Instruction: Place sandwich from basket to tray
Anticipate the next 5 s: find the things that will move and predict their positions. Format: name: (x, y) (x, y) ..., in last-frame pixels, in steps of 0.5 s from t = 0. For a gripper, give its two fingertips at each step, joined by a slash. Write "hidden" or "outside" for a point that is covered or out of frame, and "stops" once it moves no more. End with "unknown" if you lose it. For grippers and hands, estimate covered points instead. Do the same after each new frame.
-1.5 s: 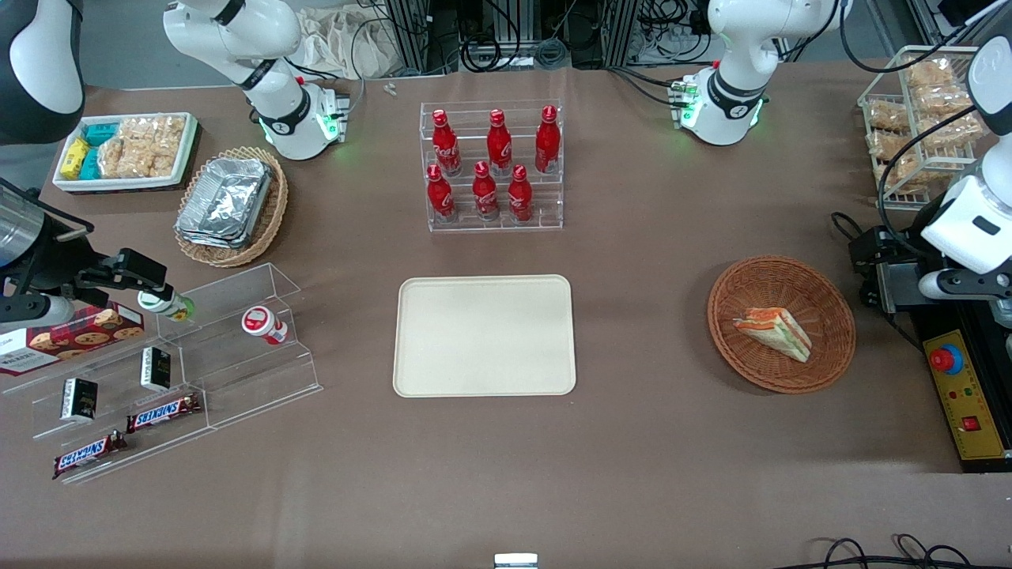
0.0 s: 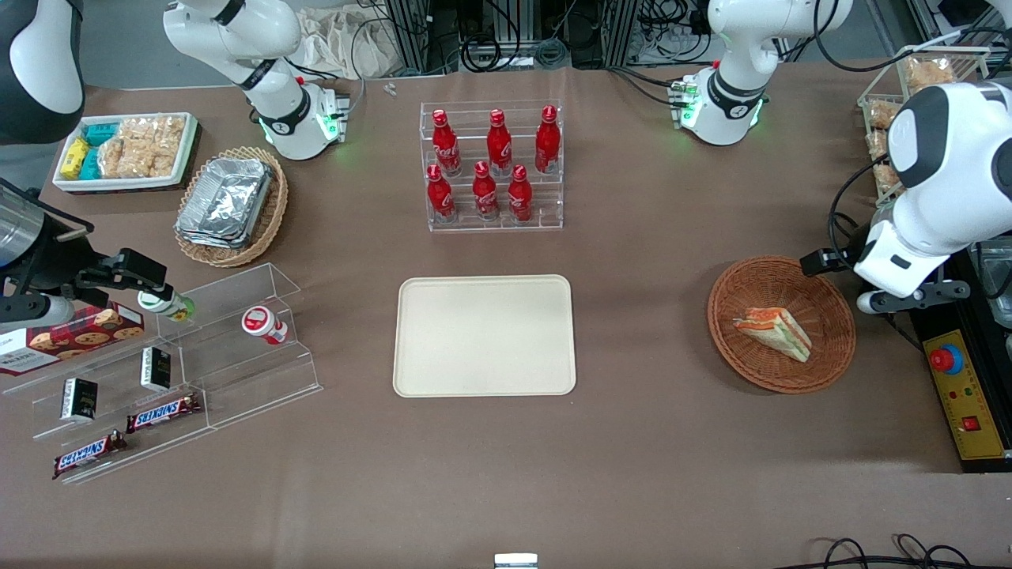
wrapped triangular sandwich: (776, 330) (776, 330) (776, 330) (776, 330) (776, 329) (788, 314) (780, 292) (761, 271) (700, 264) (622, 292) (573, 316)
gripper: (808, 275)/(861, 266) (797, 303)/(836, 278) (782, 330)/(811, 299) (773, 339)/(797, 308) (776, 336)/(789, 317) (794, 319)/(798, 313) (817, 284)/(822, 278) (791, 260)/(798, 257) (703, 247)/(711, 246) (613, 273)/(620, 274) (563, 301)/(569, 302)

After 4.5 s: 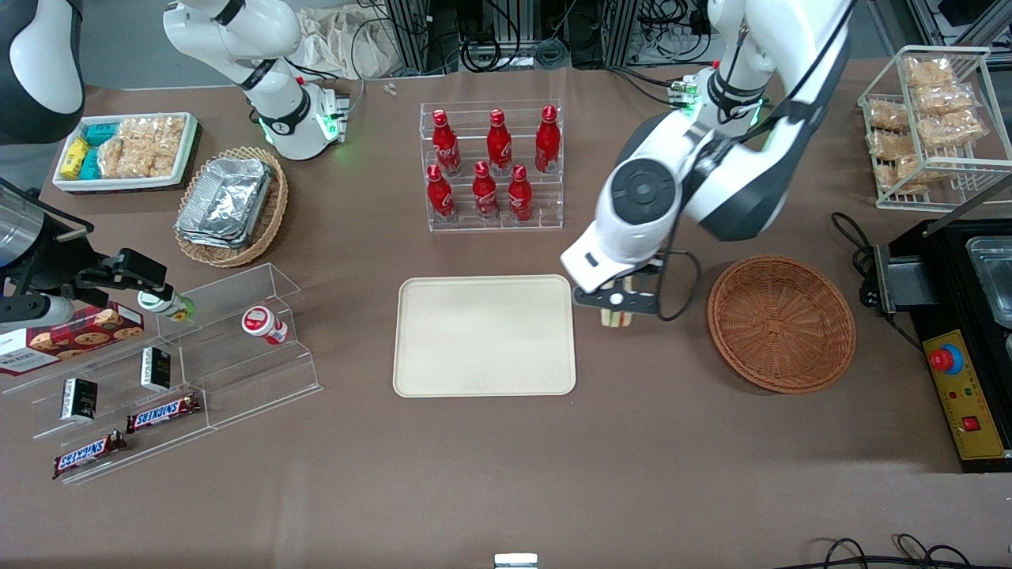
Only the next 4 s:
wrapped triangular sandwich: (617, 294) (570, 317) (552, 328) stops
gripper: (609, 275)/(616, 276) (561, 302)/(568, 304) (550, 317)/(555, 318) (536, 317)/(562, 320) (569, 312)/(616, 314) (672, 298)/(728, 297) (742, 267)/(805, 263) (779, 266)/(840, 258) (814, 268)/(876, 259)

